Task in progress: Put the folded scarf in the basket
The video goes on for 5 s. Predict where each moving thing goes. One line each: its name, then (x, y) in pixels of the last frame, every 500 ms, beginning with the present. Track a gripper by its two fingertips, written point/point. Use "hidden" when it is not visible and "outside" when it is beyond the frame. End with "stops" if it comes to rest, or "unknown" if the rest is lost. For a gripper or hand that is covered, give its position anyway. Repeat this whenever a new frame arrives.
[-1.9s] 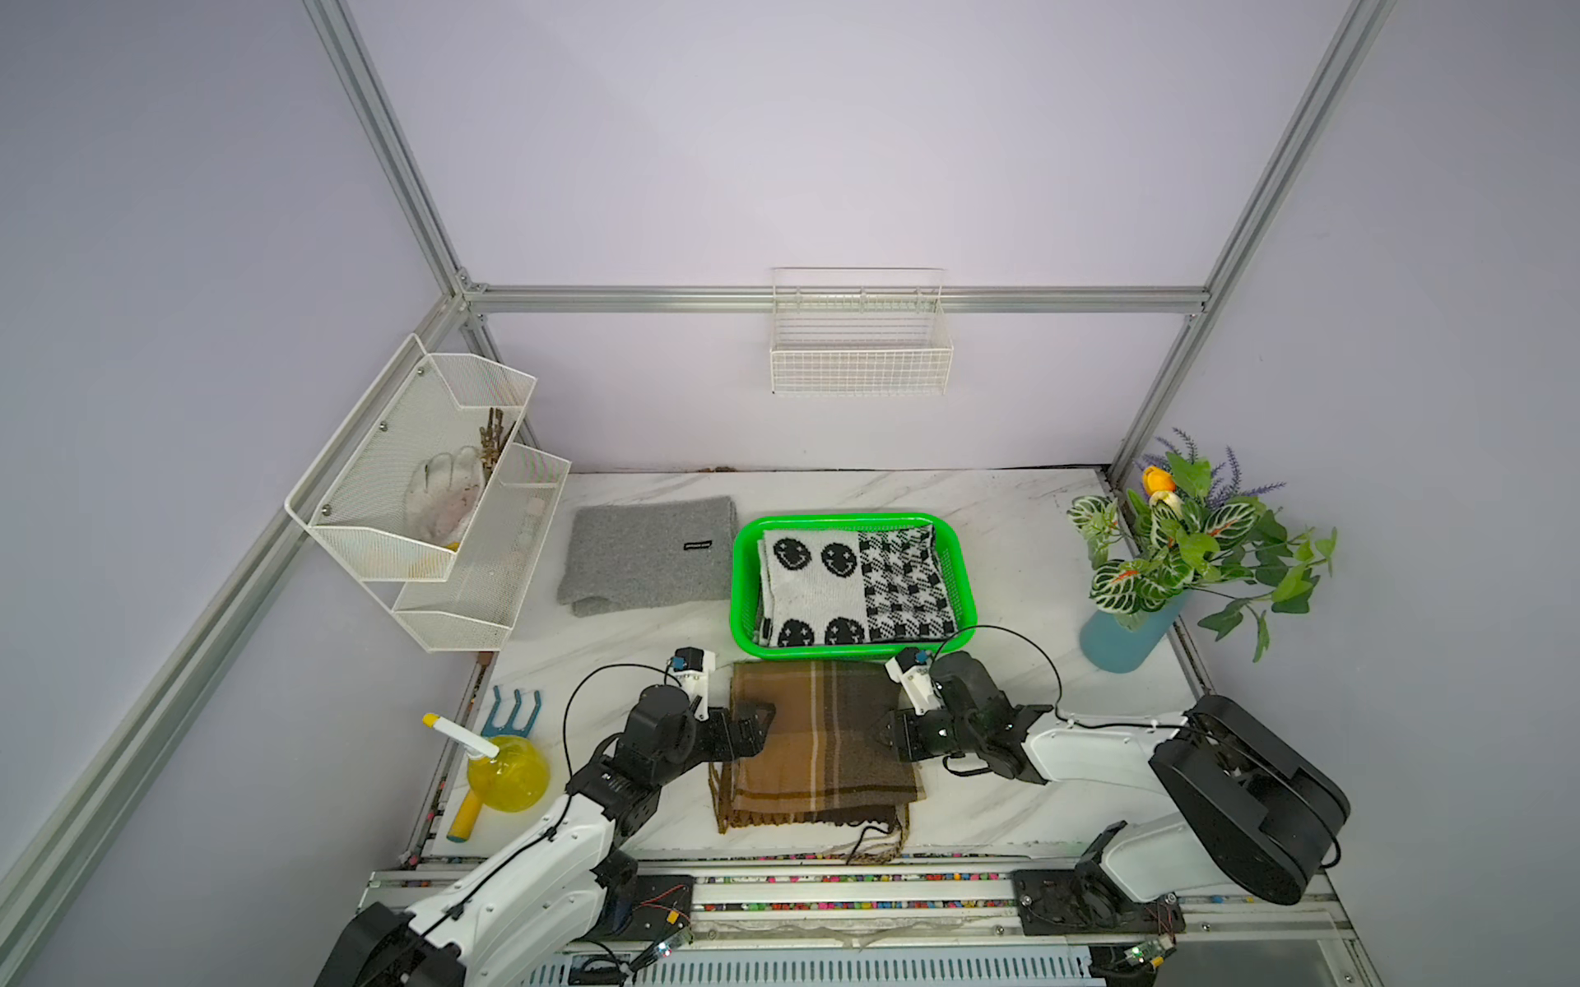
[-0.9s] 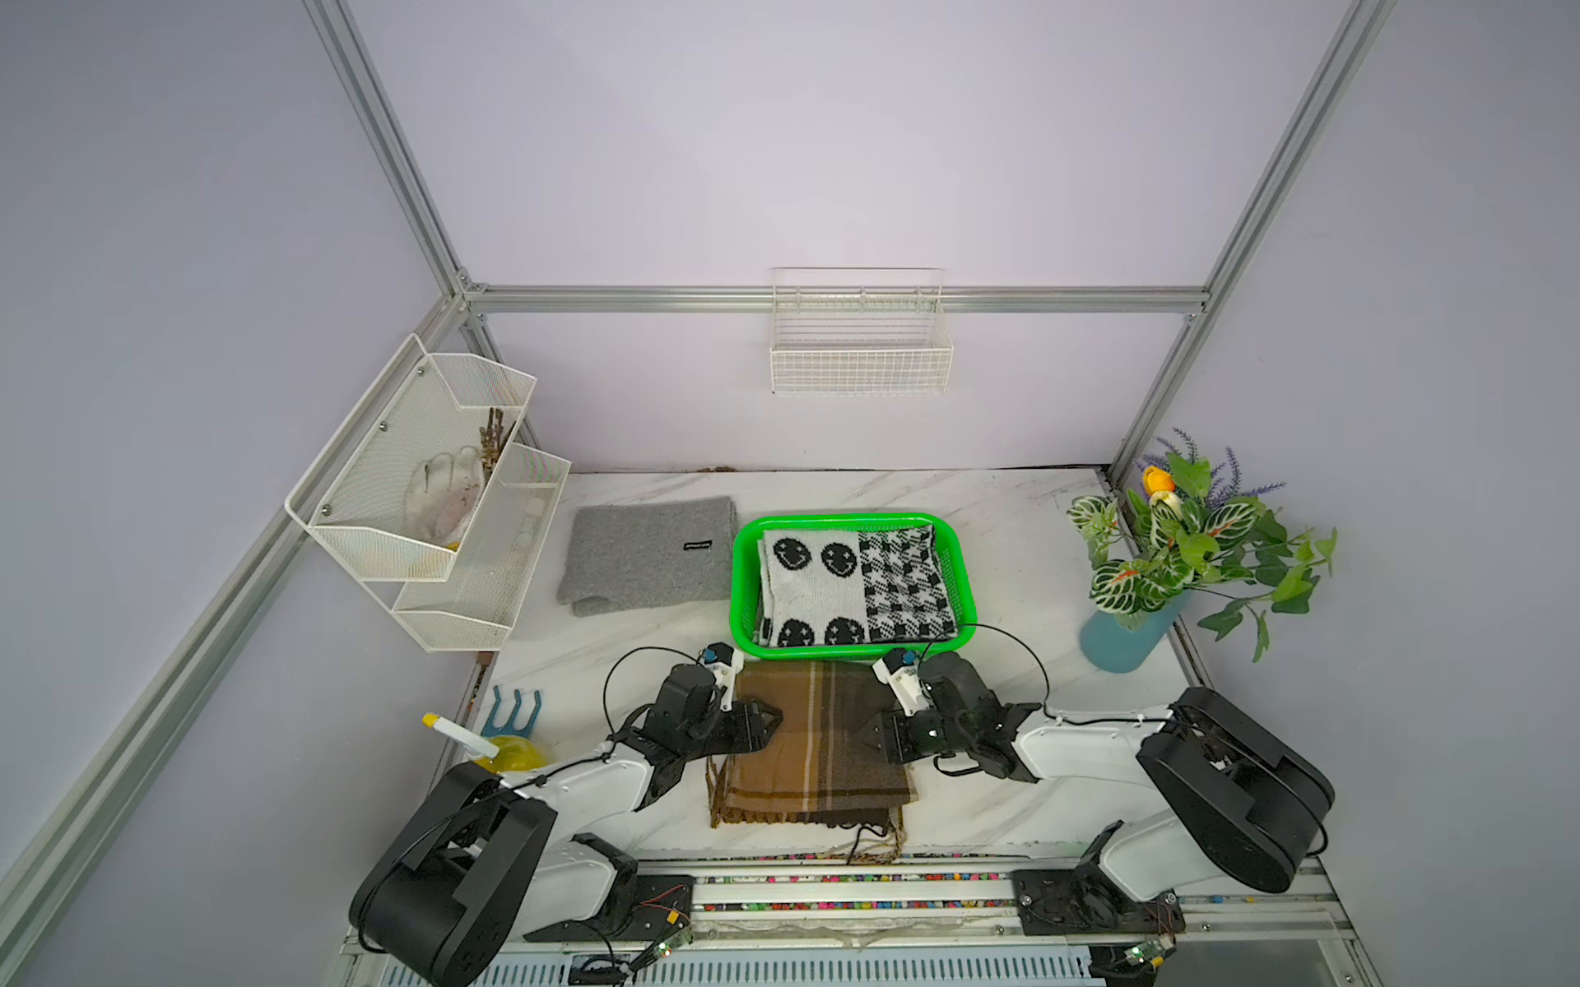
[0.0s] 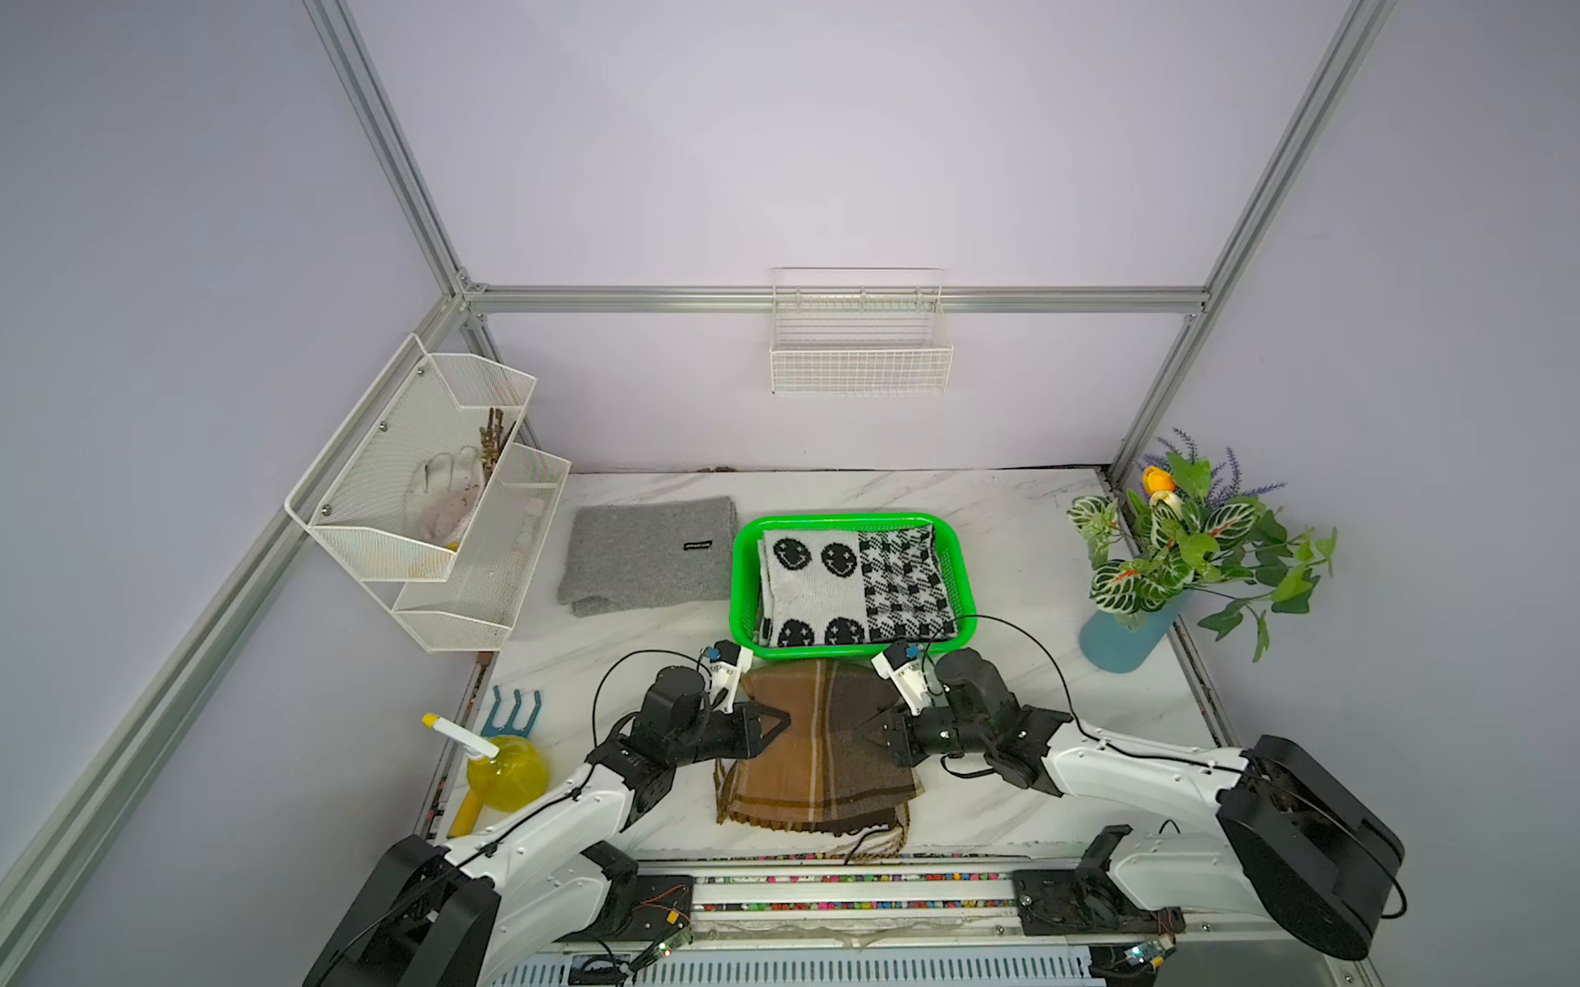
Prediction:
brown plaid scarf: (817, 745) (822, 740) (832, 696) (847, 587) (858, 503) (854, 577) stops
robot's left gripper: (786, 719)/(788, 719) (794, 699)/(795, 699) (803, 664)/(805, 664) (847, 511)/(849, 511) (847, 472)/(850, 471) (834, 559)/(836, 559) (819, 569)/(821, 569) (808, 573)/(813, 571) (789, 574)/(809, 569) (789, 528)/(809, 526) (829, 534)/(848, 532)
robot's right gripper: (855, 737)/(858, 735) (860, 733)/(863, 731) (863, 689)/(866, 686) (870, 537)/(875, 536) (881, 489)/(886, 488) (882, 561)/(887, 561) (896, 570)/(901, 570) (898, 579)/(913, 578) (916, 573)/(940, 572) (909, 549)/(930, 547) (869, 585)/(880, 584)

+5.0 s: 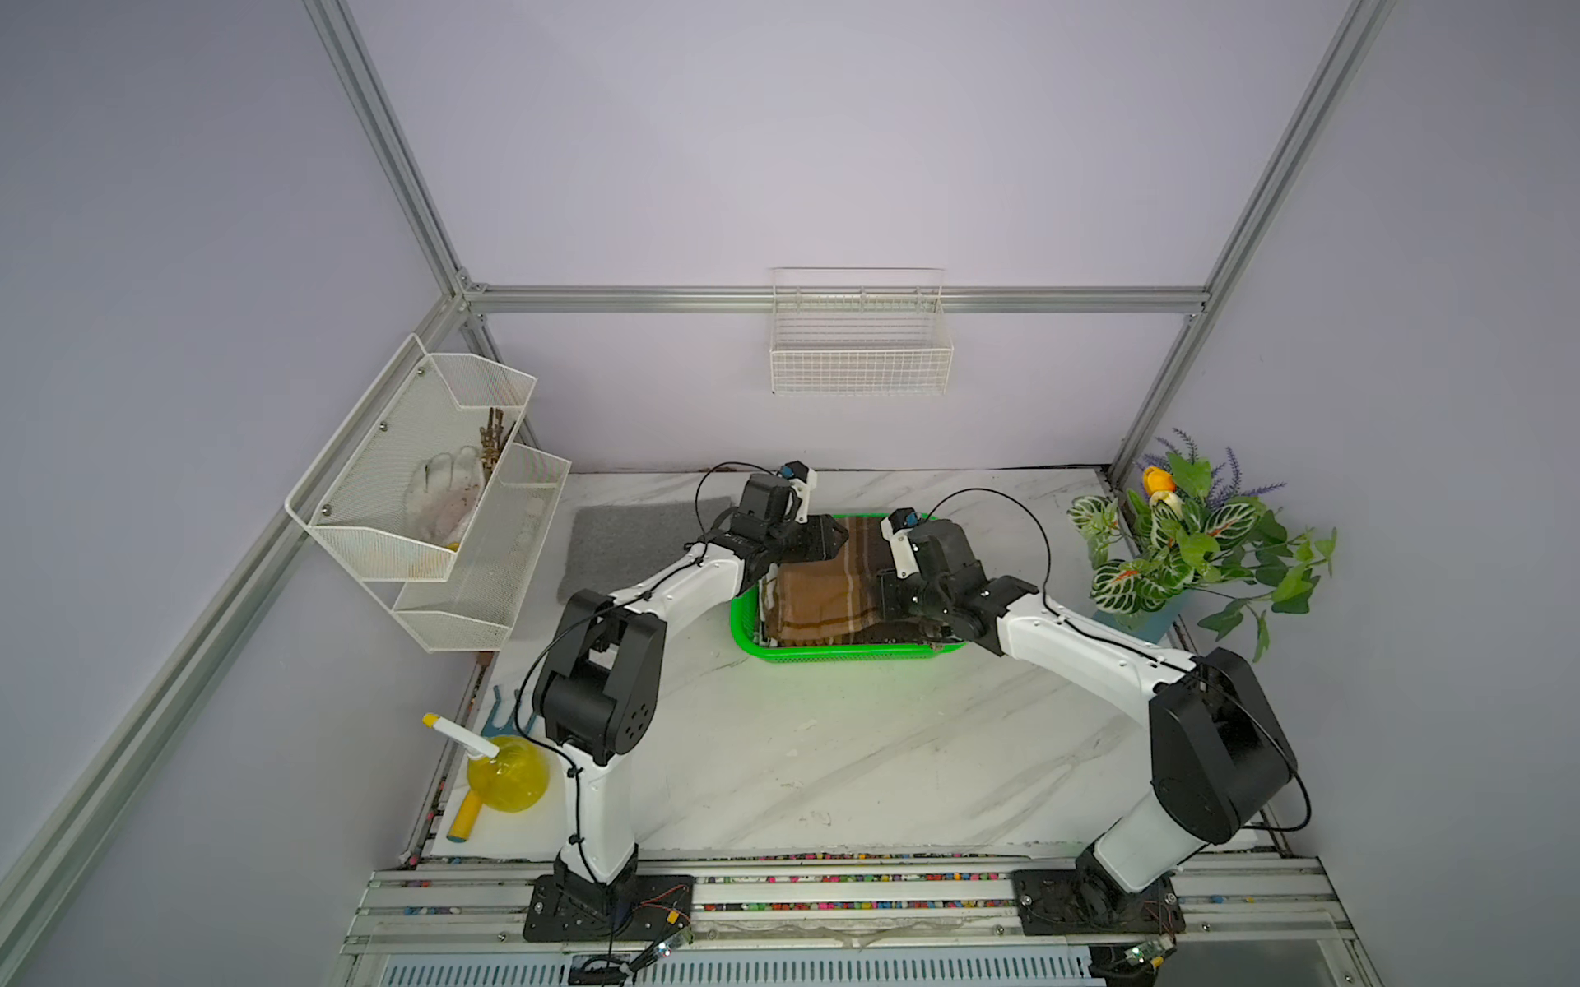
brown plaid scarf: (854, 580) (854, 580) (854, 580) (856, 580) (885, 580) stops
grey folded scarf: (649, 555) (649, 555) (649, 555) (649, 555) (649, 555) (649, 555) (649, 555) (650, 555) (654, 555) (665, 570) (676, 607)
green plastic basket: (852, 587) (852, 587) (852, 587) (854, 587) (880, 586) stops
robot's left gripper: (829, 534)/(848, 532) (813, 540)/(831, 538) (738, 540)/(763, 536) (729, 576)/(754, 571) (772, 580)/(790, 577) (737, 573)/(763, 567) (716, 565)/(751, 558) (719, 571)/(753, 569) (729, 584)/(733, 584) (735, 612)/(737, 612) (750, 658)/(752, 658)
robot's right gripper: (869, 585)/(880, 584) (885, 602)/(898, 600) (863, 590)/(877, 586) (866, 584)/(881, 579) (865, 580)/(881, 576) (851, 584)/(867, 579) (853, 583)/(871, 577) (858, 585)/(876, 579) (859, 582)/(876, 576) (853, 601)/(869, 594) (825, 655)/(839, 647)

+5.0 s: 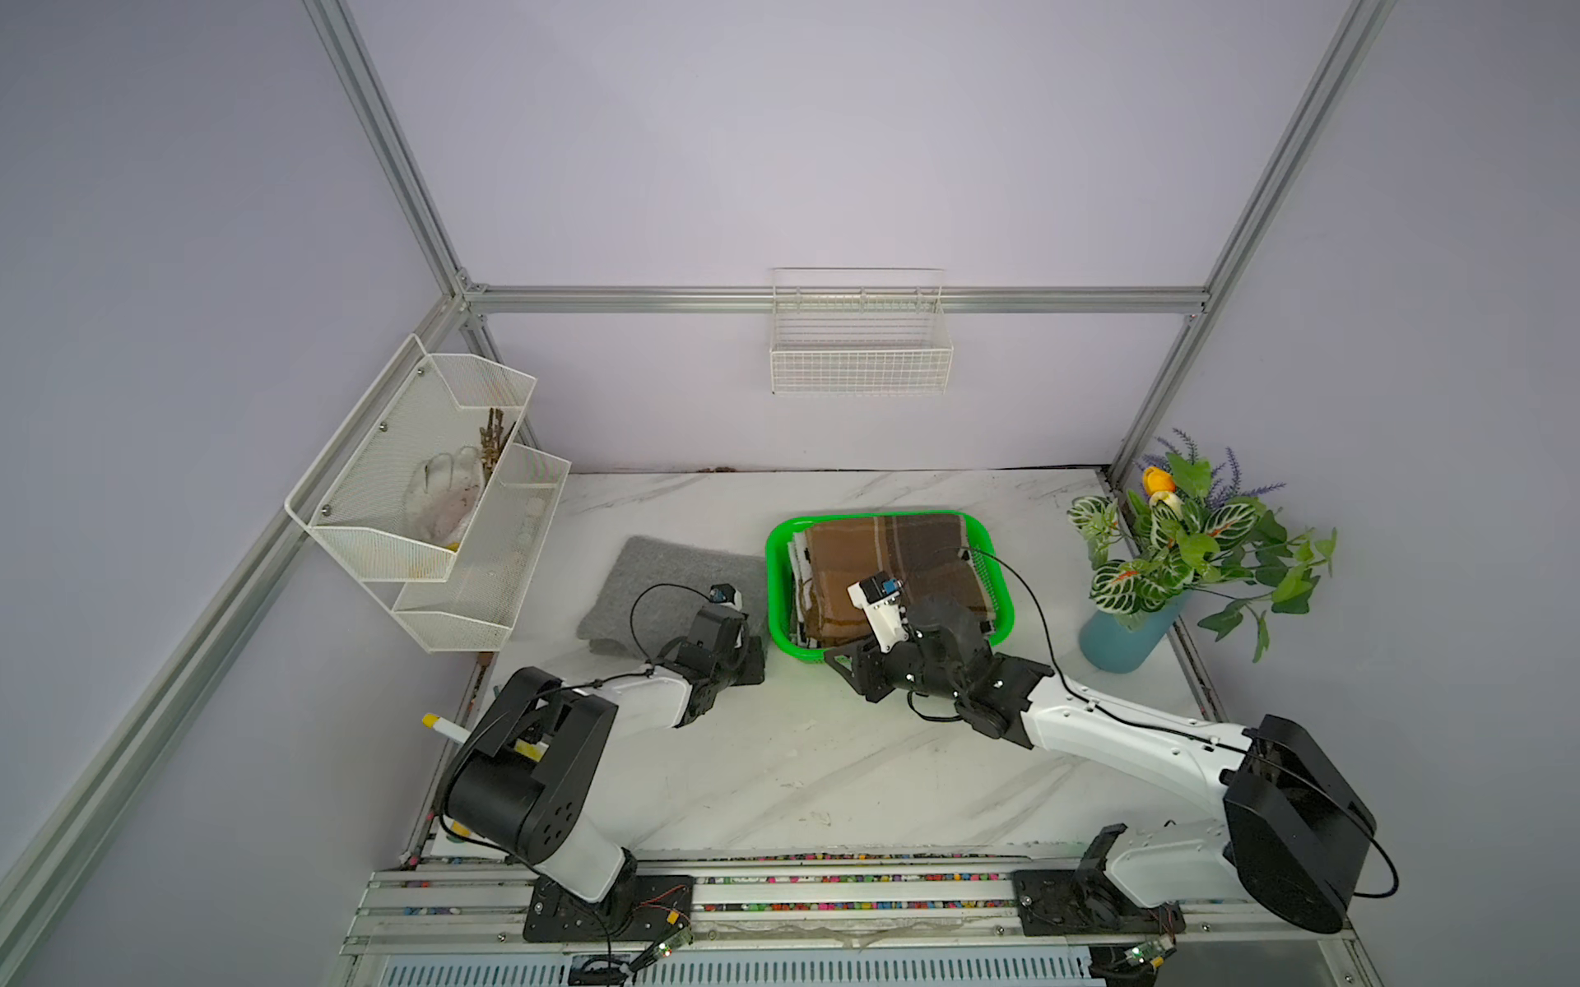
grey folded scarf: (676, 607) (684, 653) (693, 693) (701, 712) (699, 716) (699, 718) (705, 716) (708, 718) (714, 724) (742, 735) (775, 745)
robot's left gripper: (750, 658)/(752, 657) (763, 699)/(766, 699) (781, 737)/(786, 737) (796, 746)/(804, 747) (781, 750)/(810, 756) (726, 730)/(755, 731) (720, 741)/(735, 740) (731, 742)/(742, 741) (739, 742)/(748, 742) (738, 750)/(757, 751) (729, 742)/(767, 743)
robot's right gripper: (825, 655)/(839, 647) (813, 694)/(827, 686) (799, 713)/(818, 705) (788, 712)/(808, 704) (777, 704)/(797, 695) (786, 707)/(807, 697) (778, 713)/(799, 702) (768, 711)/(788, 699) (761, 711)/(763, 709) (798, 737)/(801, 735) (843, 735)/(846, 734)

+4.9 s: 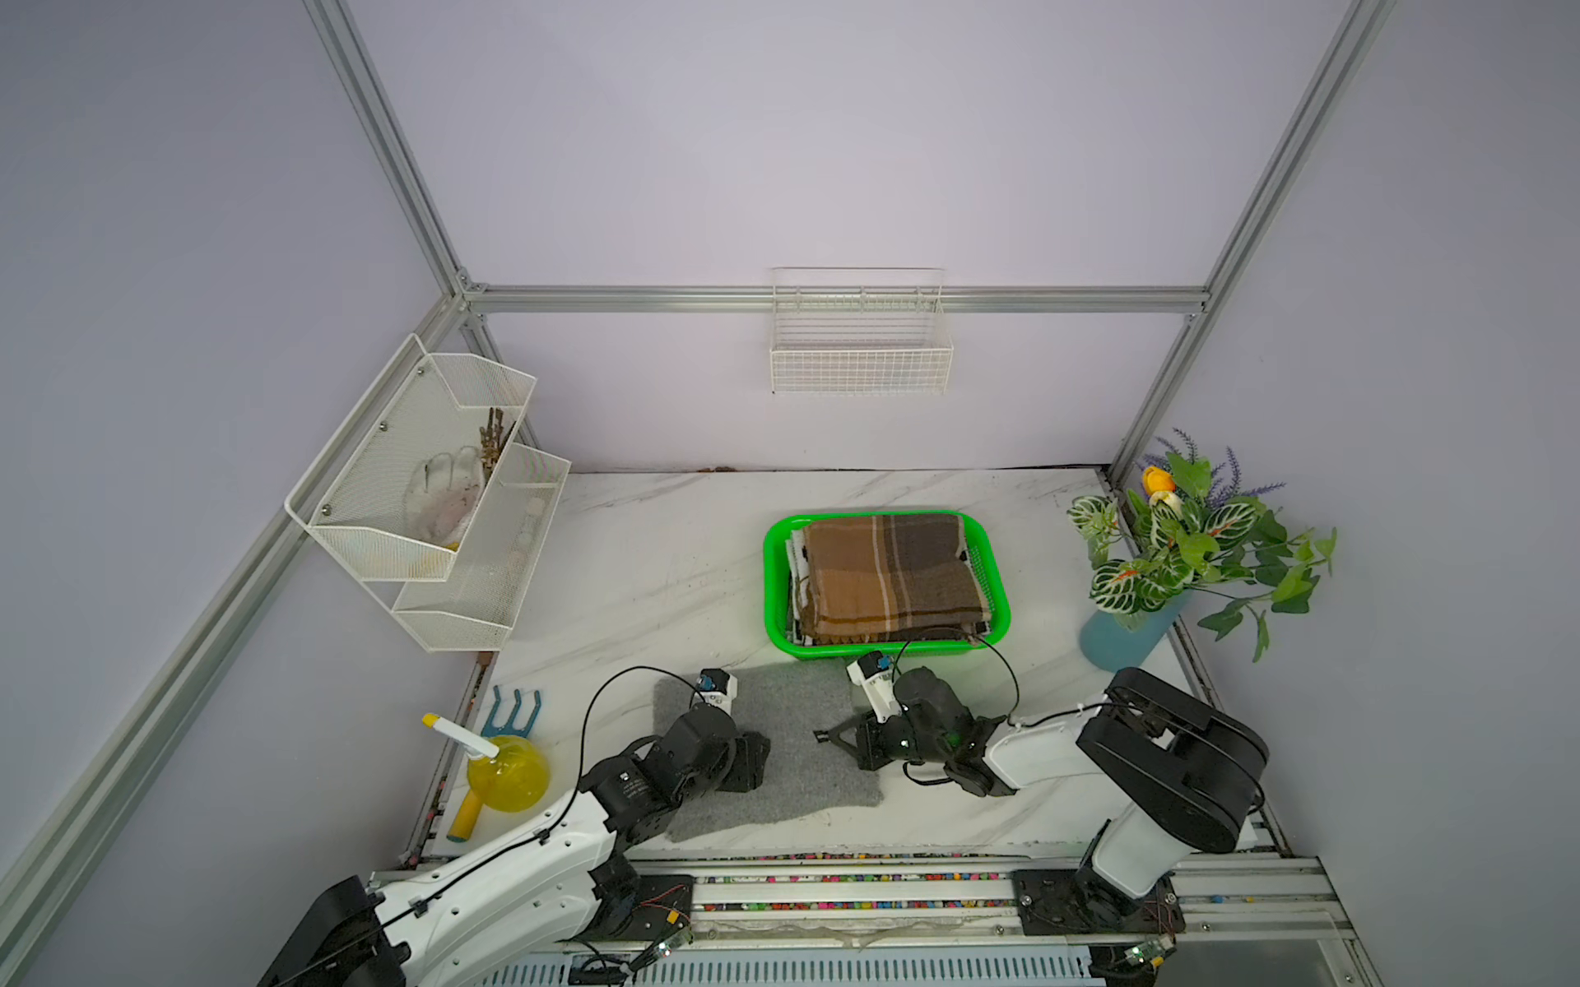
grey folded scarf: (768, 745) (805, 745) (815, 744) (819, 744) (822, 743) (824, 740) (826, 737) (836, 729) (852, 684) (874, 605) (885, 569)
robot's left gripper: (732, 744)/(767, 745) (696, 729)/(748, 725) (703, 746)/(751, 739) (734, 753)/(774, 747) (743, 753)/(779, 748) (760, 754)/(780, 751) (774, 754)/(778, 754) (794, 713)/(798, 713) (805, 676)/(809, 677) (844, 593)/(849, 593) (854, 559)/(858, 559)
robot's right gripper: (835, 736)/(838, 735) (879, 737)/(882, 737) (889, 739)/(892, 738) (888, 739)/(892, 739) (882, 736)/(905, 732) (861, 733)/(872, 730) (862, 737)/(868, 736) (874, 713)/(879, 711) (882, 685)/(888, 682) (906, 578)/(912, 576) (927, 553)/(934, 553)

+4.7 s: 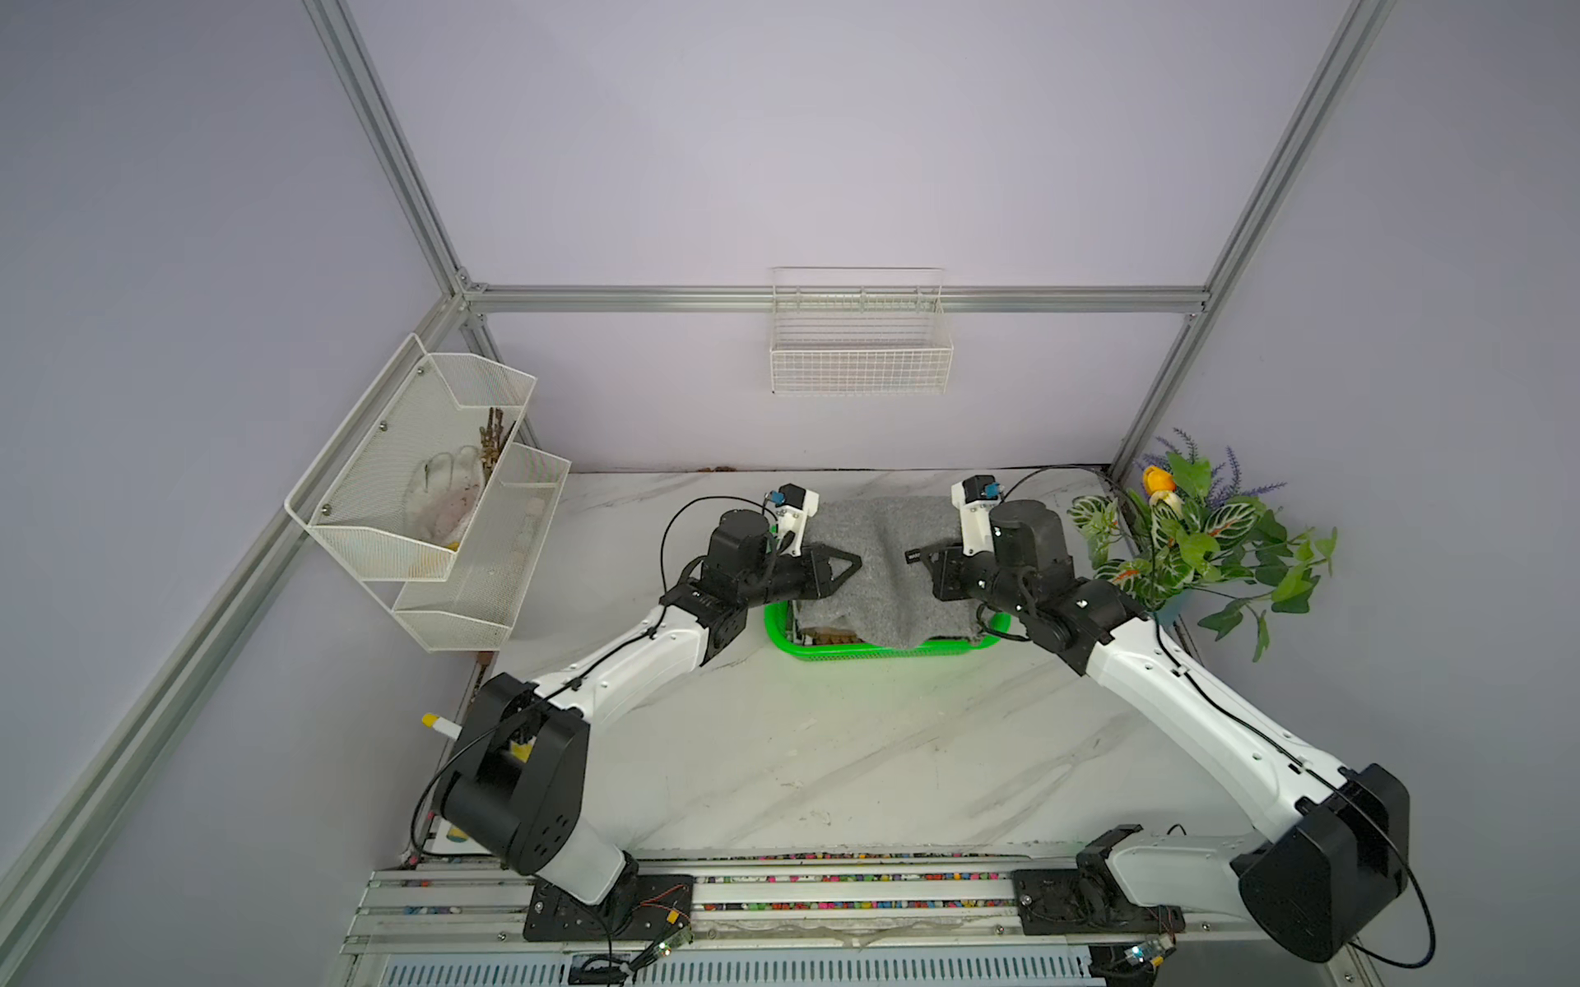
robot's left gripper: (855, 562)/(859, 561) (846, 563)/(850, 562) (835, 573)/(845, 572) (829, 572)/(846, 570) (819, 576)/(845, 573) (806, 573)/(837, 571) (799, 594)/(829, 592) (805, 589)/(828, 589) (804, 613)/(822, 612) (770, 591)/(817, 591) (640, 611)/(707, 619)
robot's right gripper: (922, 553)/(930, 552) (936, 561)/(943, 561) (931, 559)/(956, 558) (935, 545)/(967, 544) (944, 556)/(977, 554) (953, 585)/(984, 584) (962, 602)/(981, 601) (980, 587)/(982, 587) (982, 602)/(987, 602) (957, 590)/(1003, 589) (957, 637)/(1020, 619)

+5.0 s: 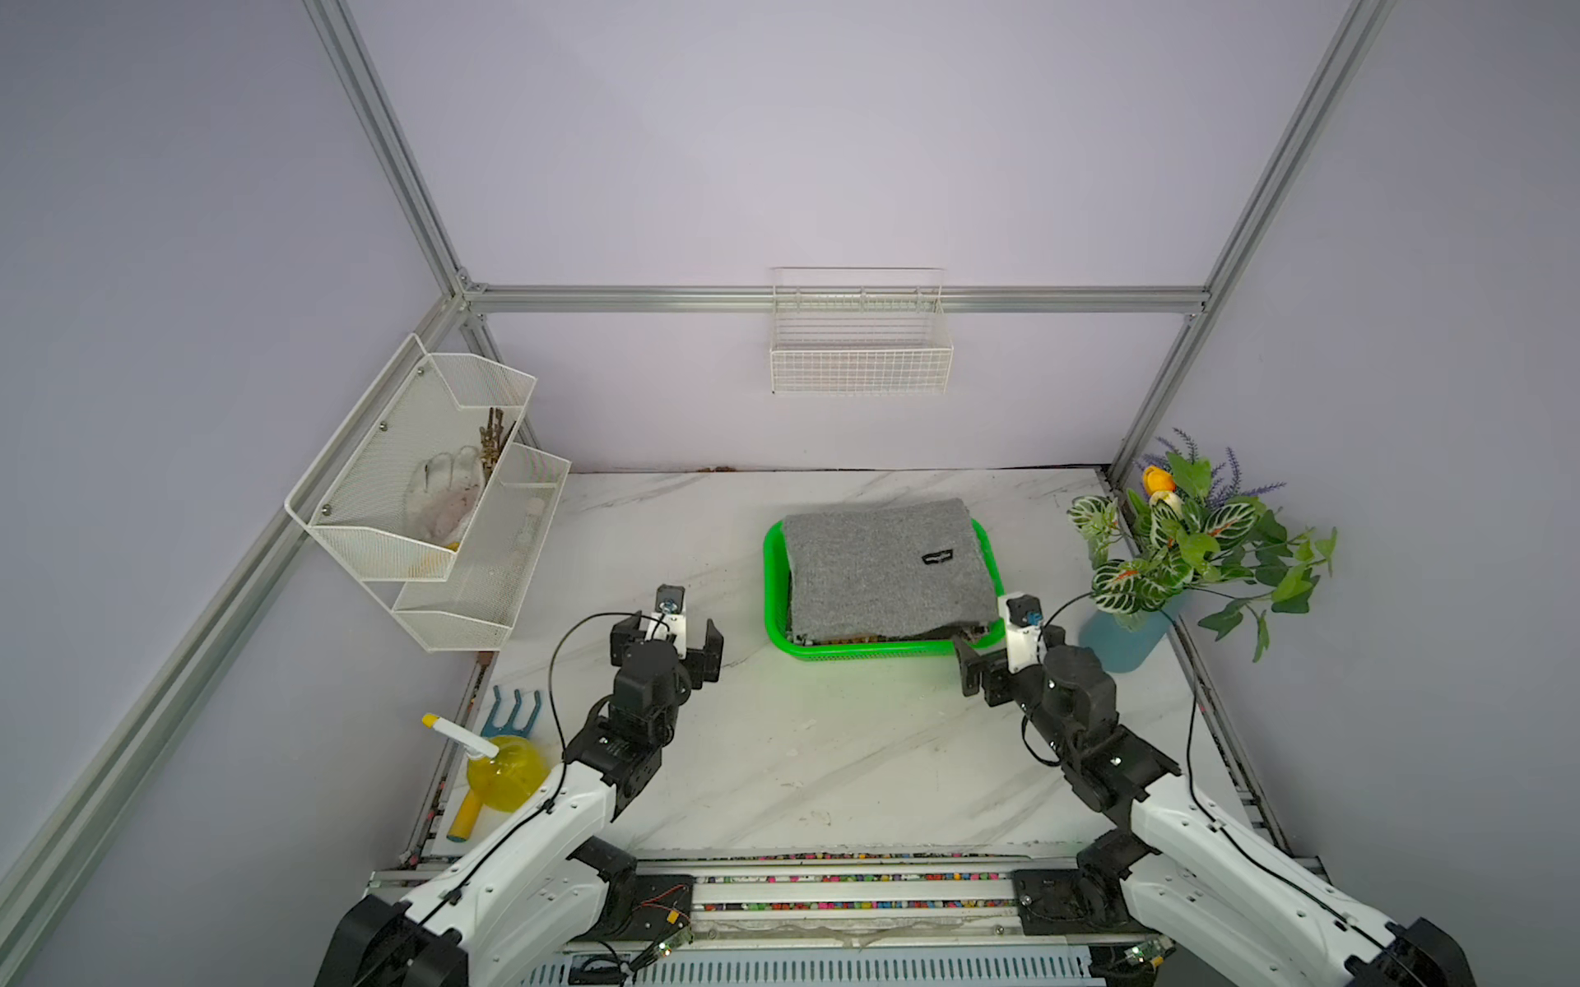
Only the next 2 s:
robot's left gripper: (640, 611)/(707, 619) (600, 626)/(664, 625) (603, 614)/(662, 612) (605, 604)/(664, 603) unknown
robot's right gripper: (957, 637)/(1020, 619) (984, 620)/(1047, 612) (993, 598)/(1056, 596) (998, 590)/(1061, 591) unknown

